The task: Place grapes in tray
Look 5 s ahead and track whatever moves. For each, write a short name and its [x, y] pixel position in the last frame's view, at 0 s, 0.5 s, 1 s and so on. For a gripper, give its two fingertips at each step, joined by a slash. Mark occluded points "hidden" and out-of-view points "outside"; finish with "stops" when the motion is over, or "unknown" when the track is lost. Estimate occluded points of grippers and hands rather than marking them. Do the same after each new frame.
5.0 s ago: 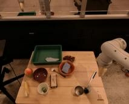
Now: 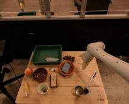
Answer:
robot's right gripper: [82, 69]/[79, 57] [79, 68]/[76, 56] [77, 67]/[74, 56] [76, 67]/[73, 56] [76, 67]/[72, 57] [75, 67]/[72, 57] [75, 67]/[71, 57] [75, 67]/[71, 57] [75, 67]/[71, 58] stops

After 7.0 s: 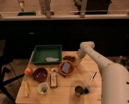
bunch of dark red grapes: [69, 58] [69, 58] [69, 58] [69, 59] [71, 59] [75, 58] [78, 57] [77, 55] [75, 54] [72, 53] [68, 52]
robot's right gripper: [77, 64]/[76, 54] [74, 64]/[72, 55] [71, 64]/[69, 57] [70, 61]/[70, 59] [71, 60]/[70, 60] [77, 59]/[77, 58] [79, 58]/[79, 58] [79, 56]/[78, 55] [76, 55]/[76, 54] [73, 53]/[73, 53] [69, 52]/[69, 52]

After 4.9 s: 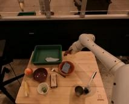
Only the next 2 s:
bunch of dark red grapes: [69, 52] [64, 51] [61, 51] [58, 50] [55, 51]
robot's right gripper: [70, 53]/[69, 52] [65, 52]/[65, 51] [61, 51]/[61, 50] [58, 50]/[57, 50] [56, 51]/[56, 50]

